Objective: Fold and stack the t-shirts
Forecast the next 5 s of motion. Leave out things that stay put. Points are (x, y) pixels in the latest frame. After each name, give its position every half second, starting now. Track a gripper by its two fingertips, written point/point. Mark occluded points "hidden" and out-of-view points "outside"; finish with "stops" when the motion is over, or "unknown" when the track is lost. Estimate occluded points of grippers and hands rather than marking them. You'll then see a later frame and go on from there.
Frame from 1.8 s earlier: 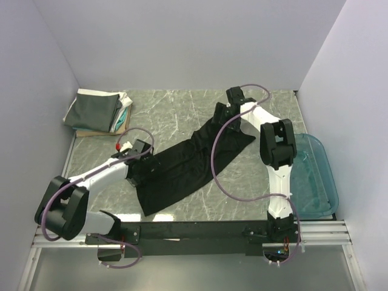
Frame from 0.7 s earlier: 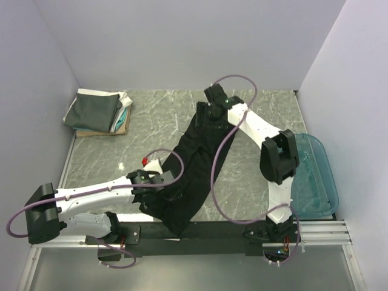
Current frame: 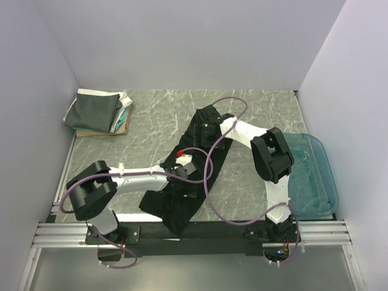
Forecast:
black t-shirt: (190, 172) (197, 158) (202, 154) (202, 154) (202, 154) (202, 154) (201, 155) (201, 158) (199, 147) (199, 140) (199, 137)
robot's left gripper: (171, 191)/(191, 194) (192, 184)/(212, 187) (197, 182)/(217, 183) (178, 195)/(199, 196) (173, 209)/(188, 208) (183, 210)/(183, 210) (182, 211)/(182, 211) (179, 209)/(179, 209) (184, 176)/(184, 176) (182, 153)/(182, 153) (176, 142)/(176, 142)
robot's right gripper: (196, 149)/(213, 150) (191, 129)/(207, 130) (192, 120)/(209, 120) (216, 140)/(235, 143) (225, 183)/(242, 188) (227, 196)/(240, 199) (228, 205)/(228, 205) (226, 204)/(226, 204) (220, 174)/(220, 174) (222, 150)/(222, 150) (221, 138)/(221, 138)

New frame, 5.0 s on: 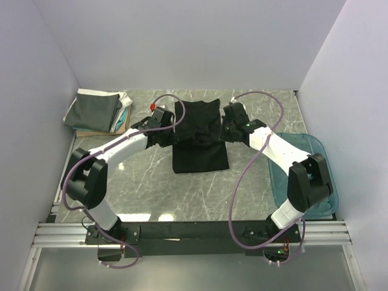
black t-shirt: (199, 137) (199, 136) (199, 135) (199, 135) (199, 135) (199, 135) (199, 135) (199, 135) (199, 135) (200, 143) (202, 162)
robot's left gripper: (176, 142)/(176, 142) (179, 137)/(179, 137) (169, 134)/(185, 131) (158, 157)/(177, 152) (150, 177)/(168, 169) (155, 173)/(172, 165) (167, 166)/(176, 162) (174, 163)/(174, 163) (176, 162)/(176, 162) (174, 172)/(174, 172) (168, 202)/(168, 202)
robot's right gripper: (221, 138)/(221, 138) (221, 134)/(221, 134) (215, 127)/(229, 130) (205, 147)/(221, 150) (175, 136)/(190, 137) (196, 123)/(213, 126) (227, 150)/(244, 157) (223, 161)/(235, 165) (224, 163)/(225, 163) (225, 172)/(225, 172) (230, 198)/(230, 198)

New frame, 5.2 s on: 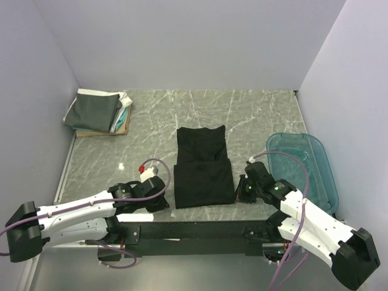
black t-shirt: (203, 168) (204, 169) (204, 169) (204, 169) (203, 170) (202, 160) (202, 151) (201, 146) (200, 143) stops
robot's left gripper: (168, 205)/(168, 205) (173, 204)/(177, 203) (179, 209)/(184, 208) (183, 207)/(183, 207) (175, 207)/(175, 207) (174, 167)/(174, 167) (174, 137)/(174, 137) (173, 128)/(173, 128) (170, 126)/(179, 122) (166, 130)/(183, 123) (167, 146)/(184, 141)
robot's right gripper: (232, 199)/(232, 199) (232, 194)/(232, 194) (234, 198)/(234, 198) (234, 199)/(234, 199) (232, 201)/(232, 201) (233, 170)/(233, 170) (234, 144)/(234, 144) (229, 130)/(229, 130) (221, 120)/(230, 125) (221, 128)/(233, 133) (230, 146)/(245, 150)

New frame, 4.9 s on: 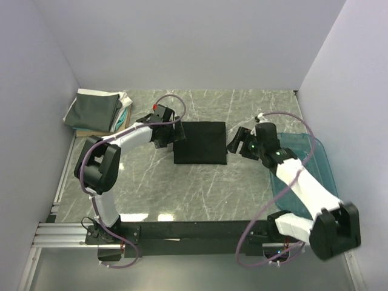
black t-shirt: (200, 142) (200, 142) (202, 142) (187, 141) (158, 135) (135, 125) (121, 115) (113, 110) (106, 109) (98, 109) (94, 109)
robot's left gripper: (167, 146)/(185, 140) (171, 146)/(186, 142) (184, 142)/(185, 142) (171, 139)/(171, 139) (140, 127)/(140, 127) (121, 112)/(121, 112) (109, 93)/(109, 93) (102, 85)/(102, 85) (88, 86)/(88, 86) (76, 95)/(76, 95) (72, 102)/(73, 101)
robot's right gripper: (228, 147)/(242, 151) (246, 143)/(263, 149) (254, 145)/(271, 152) (254, 147)/(272, 154) (252, 149)/(270, 157) (252, 150)/(270, 157) (251, 150)/(270, 158) (252, 150)/(271, 158) (253, 150)/(272, 158) (255, 151)/(274, 159) (256, 151)/(275, 160)

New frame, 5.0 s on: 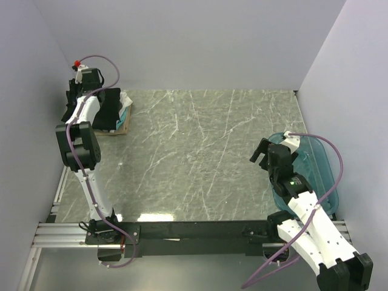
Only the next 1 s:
robot's left gripper: (68, 101)/(74, 101) (60, 93)/(79, 86) (117, 103)/(136, 92)

